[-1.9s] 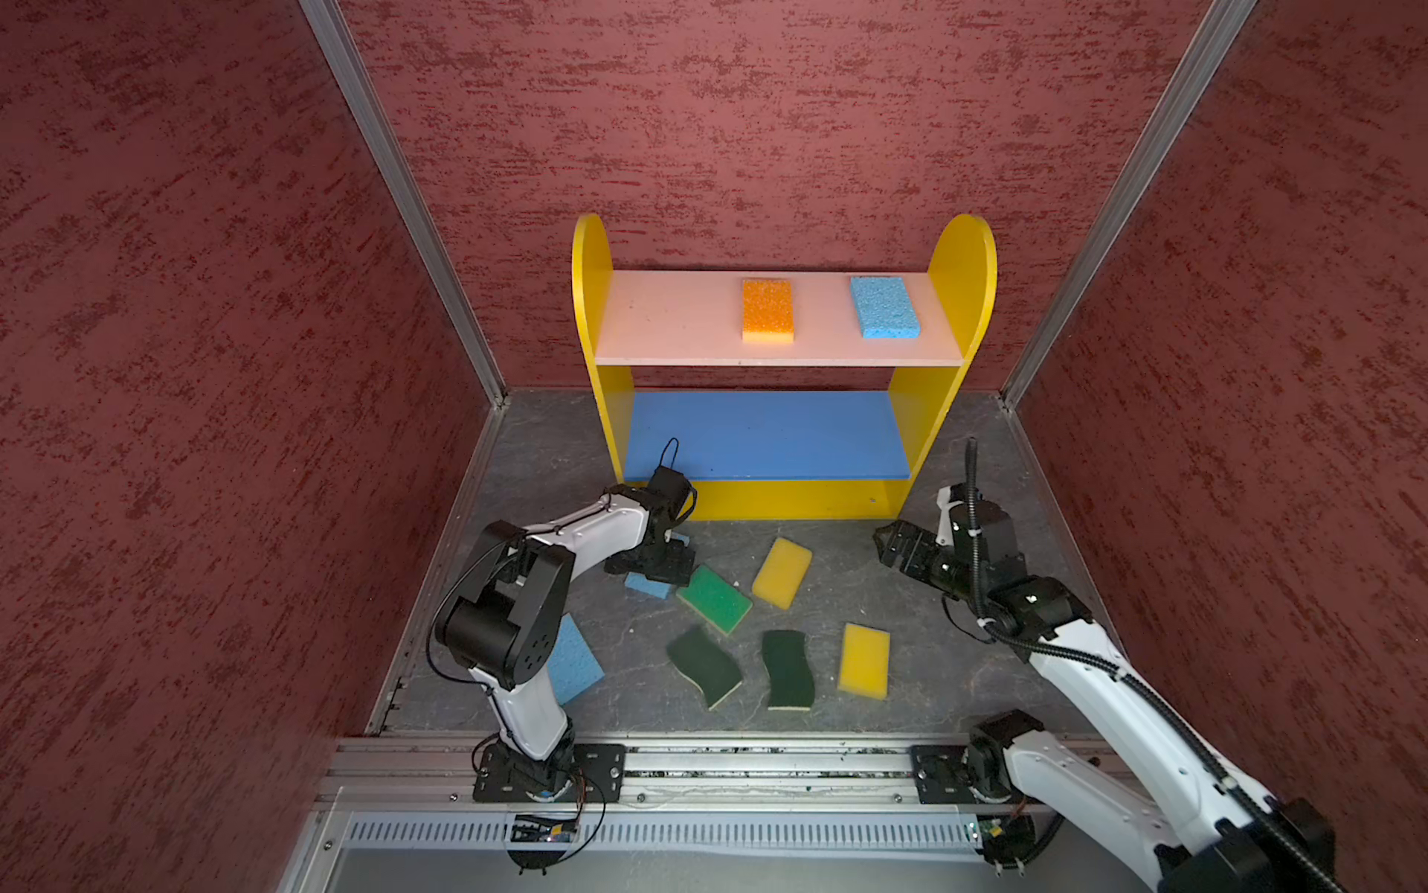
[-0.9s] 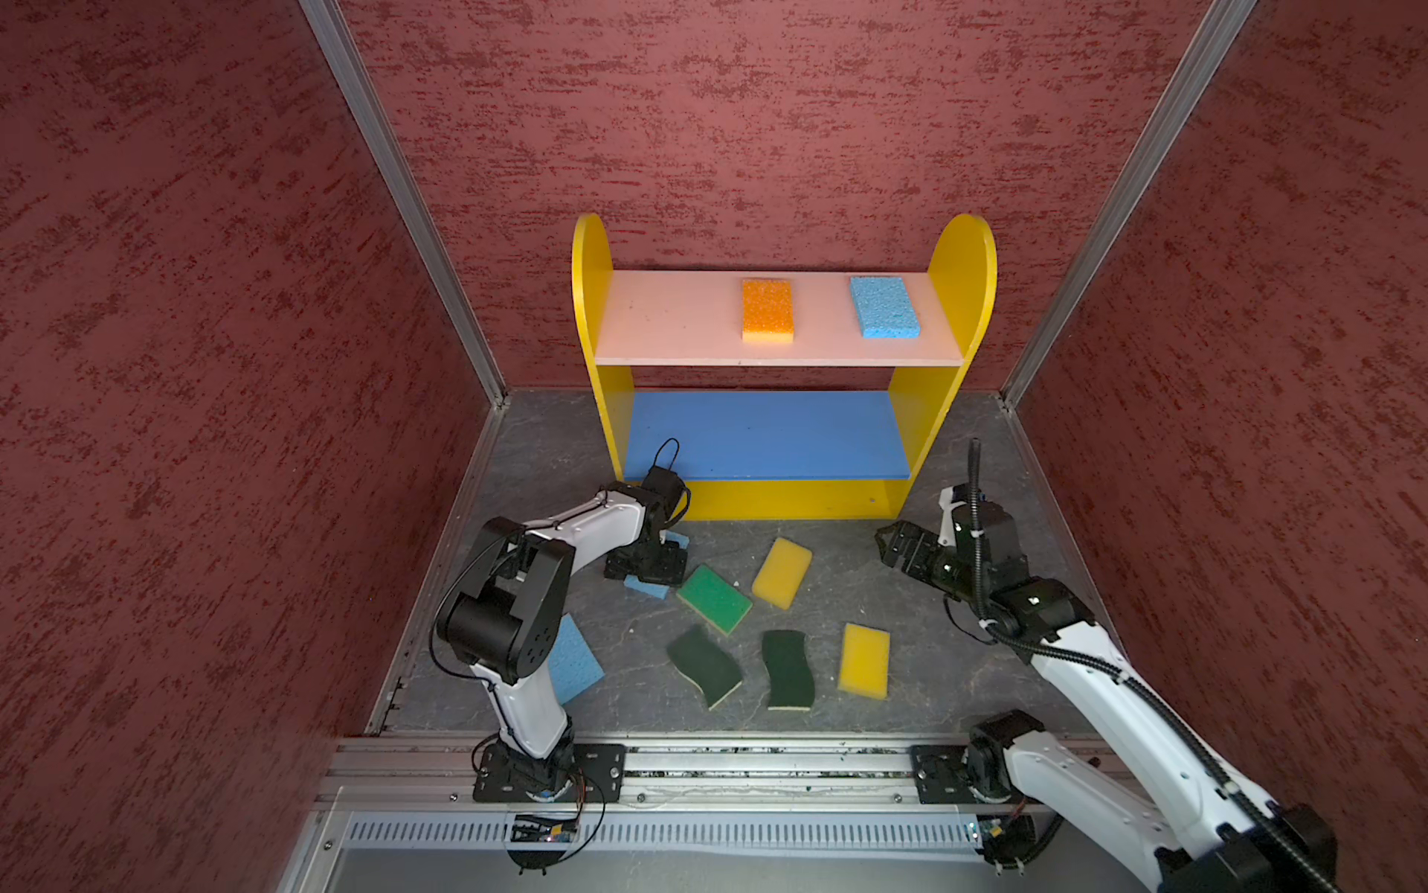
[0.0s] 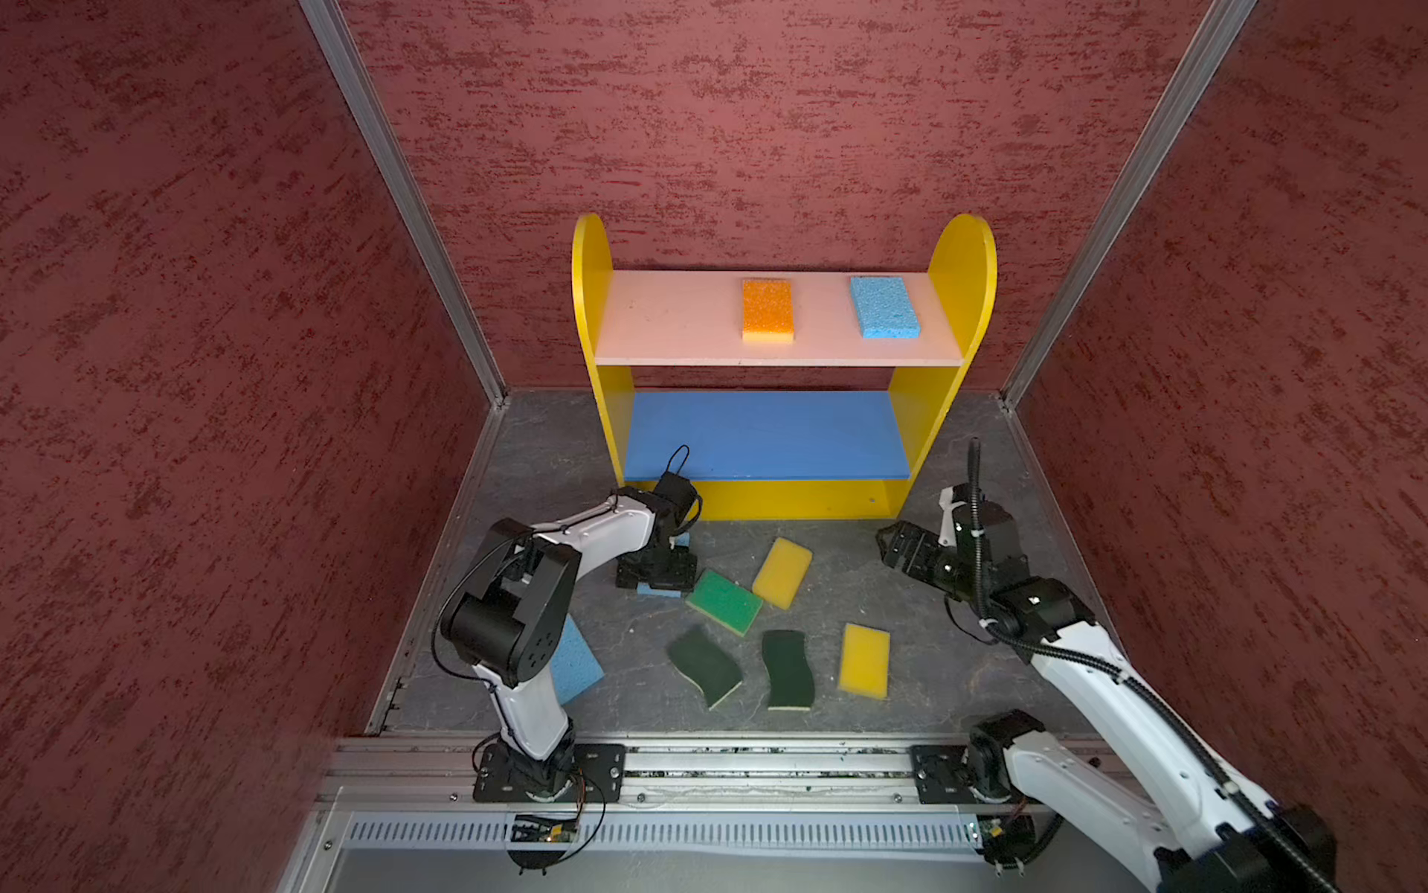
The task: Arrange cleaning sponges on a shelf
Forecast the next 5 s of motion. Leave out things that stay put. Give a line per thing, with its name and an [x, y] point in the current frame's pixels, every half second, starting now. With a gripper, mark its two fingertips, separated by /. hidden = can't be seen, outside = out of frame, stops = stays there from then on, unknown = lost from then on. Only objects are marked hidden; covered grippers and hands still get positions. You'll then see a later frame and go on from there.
light blue sponge: [663, 565] [663, 565] [666, 560] [684, 530] [697, 455] [697, 371] [694, 313] [680, 293] [669, 288] stops
robot's left gripper: [639, 585]/[684, 588] [644, 585]/[680, 587] [644, 581]/[682, 587] [650, 552]/[693, 563] [648, 487]/[695, 500] [659, 410]/[708, 423] [659, 354]/[710, 364] [645, 334]/[696, 339] stops
robot's right gripper: [879, 534]/[926, 555] [880, 534]/[926, 555] [880, 535]/[926, 556] [878, 535]/[924, 555] [870, 537]/[913, 557] [862, 537]/[904, 555] [860, 536]/[901, 554] [859, 545]/[900, 564] stops

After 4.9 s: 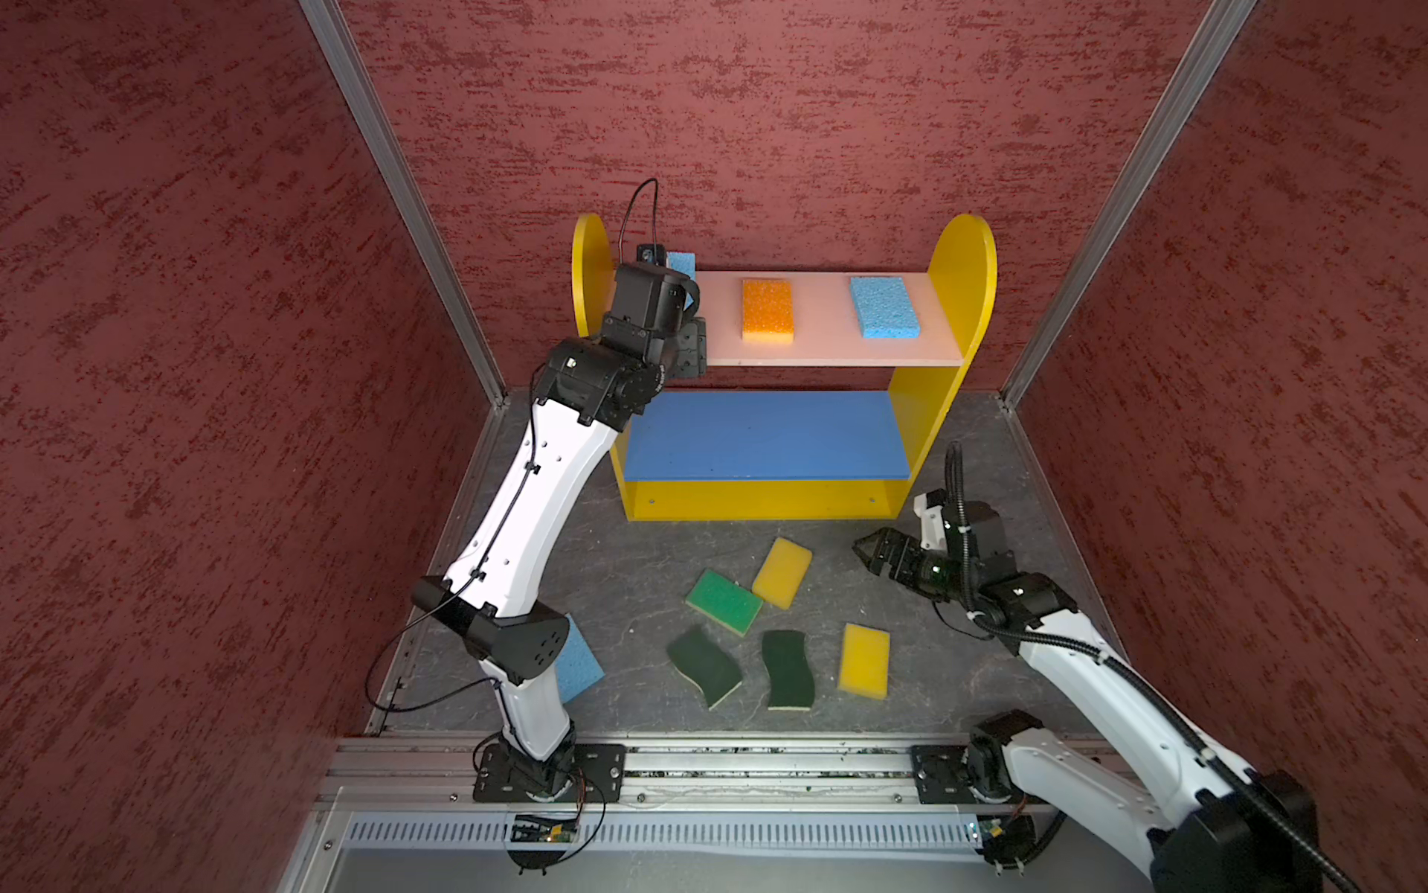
robot's left gripper: [642, 332]/[692, 333] [638, 329]/[691, 329] [634, 328]/[690, 326] [636, 328]/[695, 327] [632, 337]/[697, 337] [632, 392]/[701, 398] [607, 523]/[669, 525] [610, 579]/[669, 576] [623, 579]/[680, 575] stops
robot's right gripper: [855, 546]/[896, 565] [855, 545]/[895, 565] [854, 545]/[895, 565] [854, 545]/[895, 565] [855, 544]/[895, 564] [855, 544]/[895, 563] [854, 554]/[891, 577] [841, 572]/[880, 595] [836, 595]/[881, 616] [832, 637]/[885, 658] [837, 656]/[894, 680]

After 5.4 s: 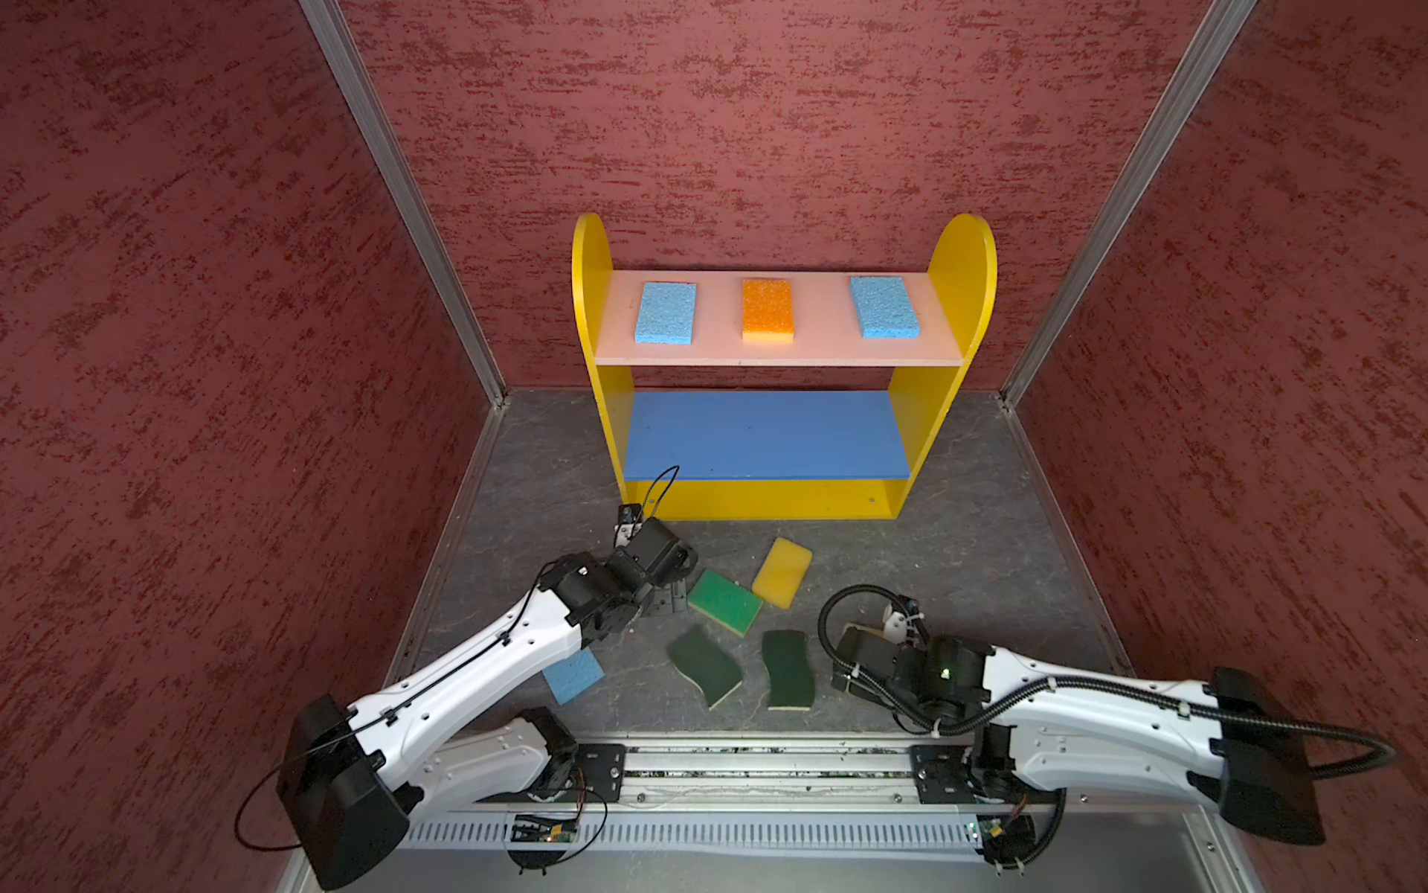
yellow sponge: [864, 661] [864, 661] [864, 661] [863, 660] [855, 650] hidden [852, 625] hidden [865, 482] [859, 448] [858, 439]
robot's left gripper: [615, 587]/[674, 583] [617, 587]/[674, 583] [619, 585]/[677, 582] [620, 586]/[677, 582] [621, 585]/[678, 581] [619, 584]/[676, 580] [620, 581]/[677, 577] [612, 571]/[669, 565] [602, 560]/[660, 553] [598, 551]/[655, 543] [599, 542]/[657, 534]
robot's right gripper: [838, 667]/[896, 688] [832, 672]/[890, 689] [834, 676]/[889, 691] [840, 669]/[891, 685] [830, 665]/[876, 673] [831, 664]/[874, 670] [833, 620]/[876, 623] [858, 542]/[903, 543] [853, 499]/[895, 495] [846, 464]/[886, 462] [846, 453]/[886, 450]

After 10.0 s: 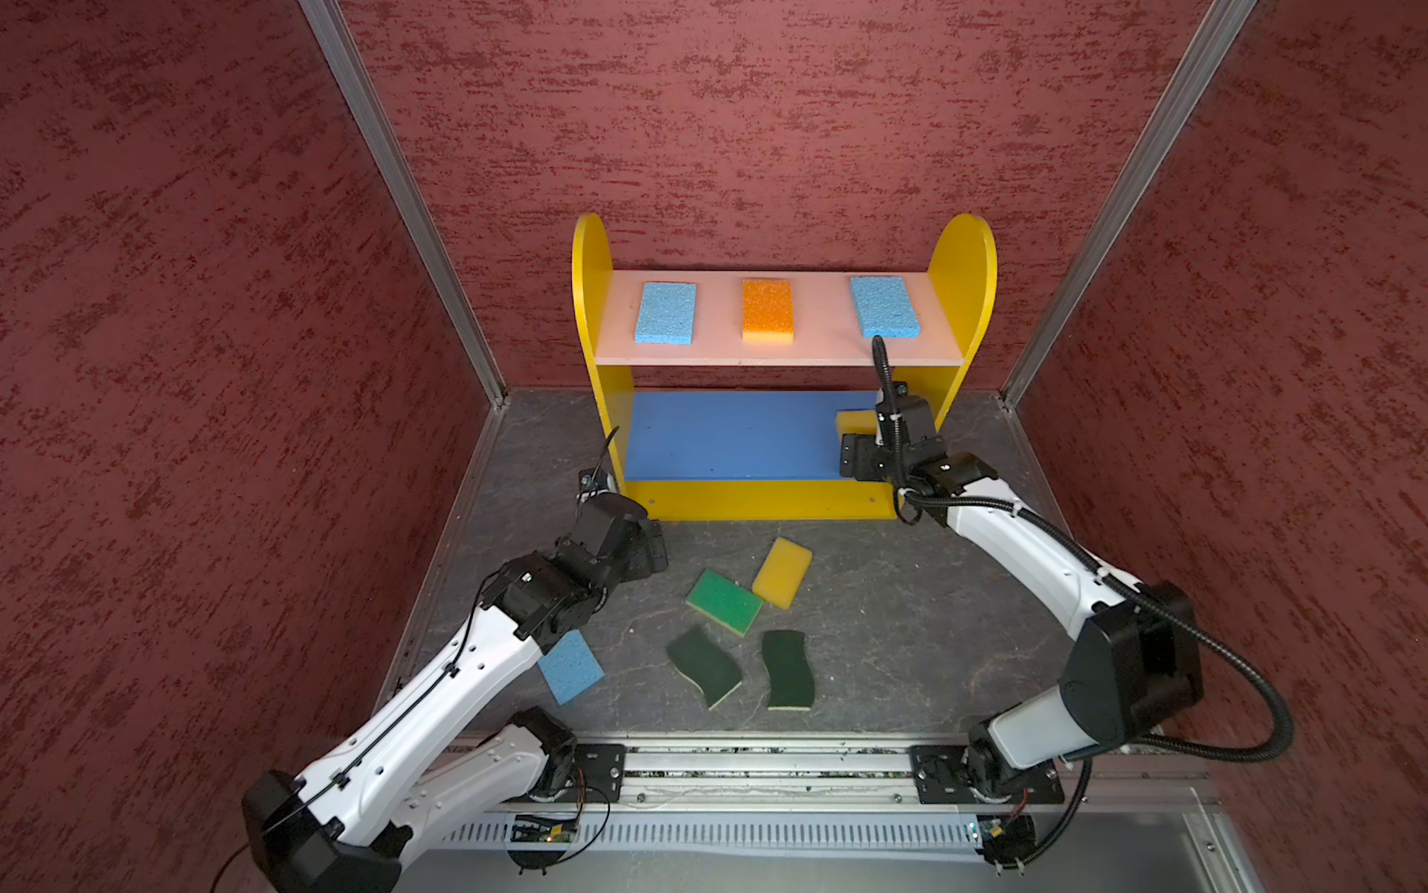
robot's left gripper: [597, 543]/[657, 533] [597, 542]/[657, 533] [597, 543]/[657, 534] [597, 544]/[658, 535] [598, 544]/[658, 535] [598, 544]/[658, 535] [599, 544]/[659, 536] [602, 557]/[663, 552] [616, 568]/[677, 568] [626, 585]/[687, 587] [647, 640]/[707, 632]
robot's right gripper: [848, 447]/[899, 450] [845, 451]/[896, 454] [844, 454]/[895, 456] [842, 452]/[894, 453] [840, 450]/[890, 451] [838, 450]/[888, 452] [845, 446]/[898, 448] [849, 462]/[901, 468] [858, 481]/[908, 492] [855, 524]/[903, 538] [851, 541]/[897, 555]

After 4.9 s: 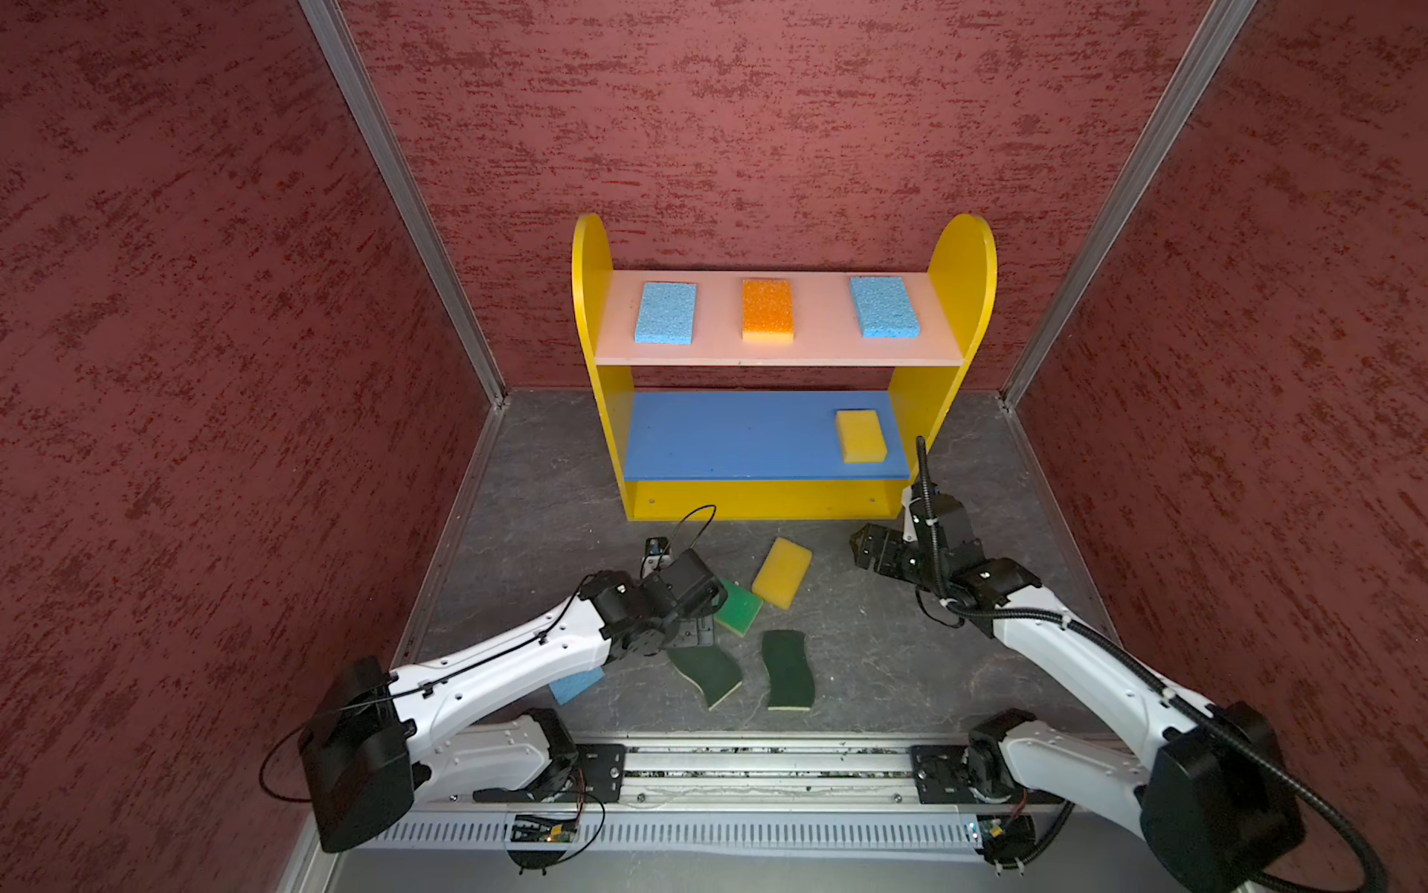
robot's left gripper: [643, 626]/[702, 622] [661, 686]/[719, 664] [681, 700]/[739, 675] [689, 699]/[744, 670] [686, 695]/[738, 675] [685, 688]/[728, 684] [661, 681]/[709, 683] [646, 682]/[699, 684] [654, 685]/[709, 684] [658, 686]/[700, 680] [651, 672]/[690, 668]

